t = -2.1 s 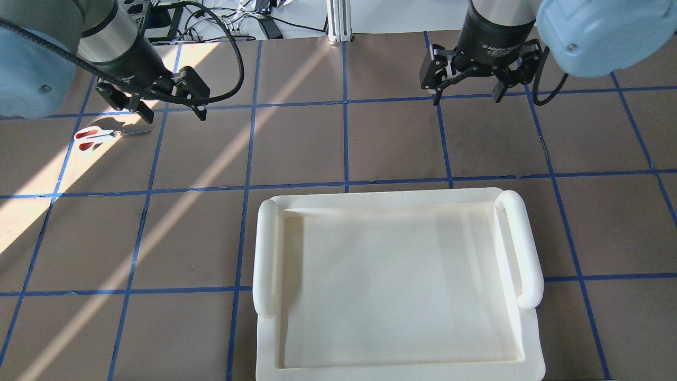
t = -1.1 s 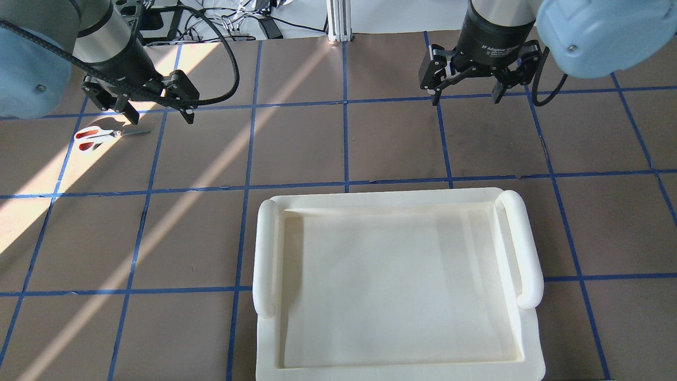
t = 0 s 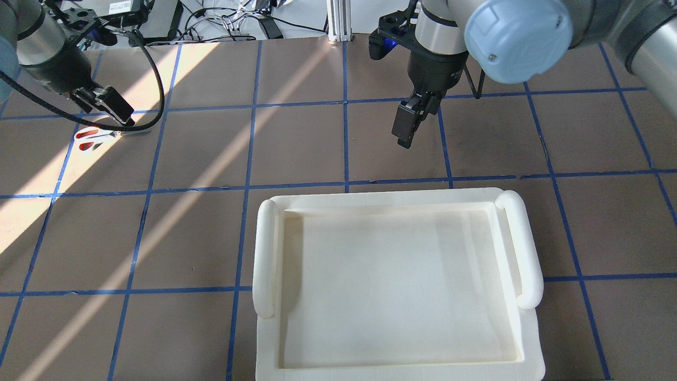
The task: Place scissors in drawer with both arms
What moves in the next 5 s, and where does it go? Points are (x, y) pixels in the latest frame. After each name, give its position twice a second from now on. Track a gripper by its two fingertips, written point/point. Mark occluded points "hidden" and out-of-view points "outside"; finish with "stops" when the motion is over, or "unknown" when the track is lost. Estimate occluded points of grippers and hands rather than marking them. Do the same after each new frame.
robot's left gripper: (95, 111)/(132, 127) (85, 111)/(110, 134) (91, 114)/(102, 143) (95, 121)/(97, 151) (102, 116)/(97, 146) (107, 116)/(99, 145) (111, 114)/(103, 143) (114, 118)/(107, 146) (115, 121)/(108, 147) (114, 129)/(111, 141) (112, 129)/(110, 139)
robot's right gripper: (405, 144)/(430, 113) (392, 175)/(399, 143) (391, 185)/(388, 157) (385, 190)/(379, 163) (381, 193)/(375, 167) (376, 199)/(371, 173) (374, 210)/(370, 184) (375, 214)/(372, 190) (376, 213)/(373, 192) (377, 211)/(374, 193) (373, 199)/(371, 184)

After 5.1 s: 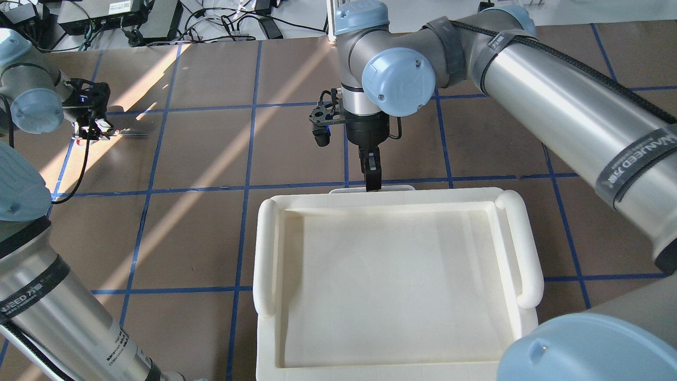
red-handled scissors: (105, 134) (101, 128) (104, 119) (117, 115) (130, 112) (138, 111) (140, 112) (146, 109) (173, 107) (213, 108) (258, 125)
wooden drawer with white handle: (376, 228) (374, 213) (372, 198) (371, 190) (371, 181) stops
robot's left gripper: (112, 128)/(109, 138) (109, 122)/(106, 133) (113, 114)/(110, 125) (125, 108)/(123, 119) (139, 105)/(137, 116) (146, 106)/(144, 117) (148, 107)/(146, 118) (152, 105)/(150, 116) (175, 97)/(173, 109) (221, 102)/(220, 114) (264, 119)/(265, 132)
robot's right gripper: (373, 197)/(371, 181) (374, 177)/(372, 161) (371, 164)/(369, 147) (369, 155)/(367, 138) (368, 146)/(366, 129) (369, 143)/(367, 124) (375, 131)/(376, 100) (405, 104)/(421, 68) (438, 94)/(480, 66) (464, 80)/(521, 68) (468, 79)/(527, 71)

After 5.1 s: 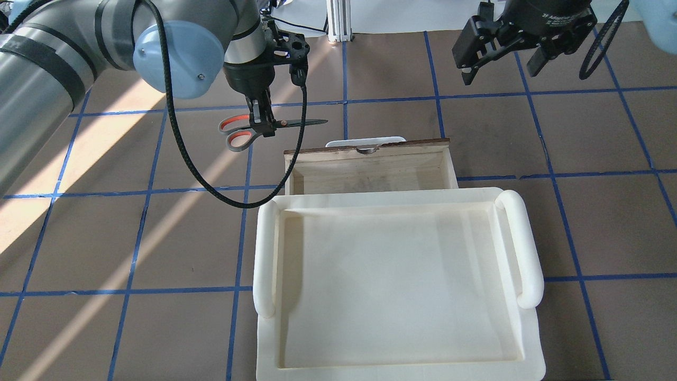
red-handled scissors: (264, 128) (307, 153) (327, 170) (333, 182) (335, 189) (337, 191) (337, 194) stops
robot's left gripper: (271, 123)/(271, 136) (314, 147)/(315, 161) (332, 165)/(332, 179) (338, 180)/(337, 194) (340, 185)/(340, 198) (342, 189)/(341, 202) (342, 180)/(341, 205) (336, 154)/(344, 195) (311, 120)/(344, 150) (230, 91)/(278, 101) (154, 88)/(205, 90)

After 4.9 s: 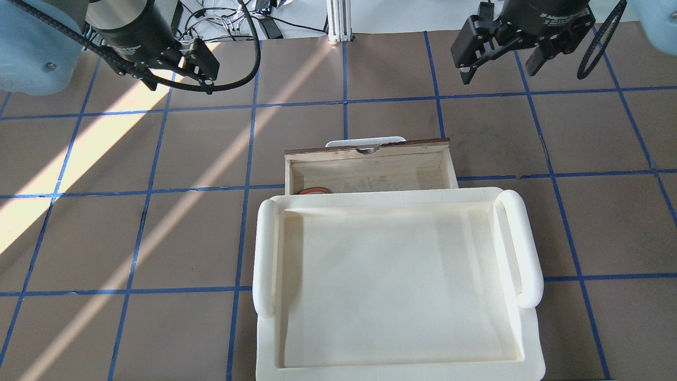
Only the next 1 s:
robot's left gripper: (160, 87)/(211, 90) (135, 96)/(188, 96) (127, 110)/(181, 108)

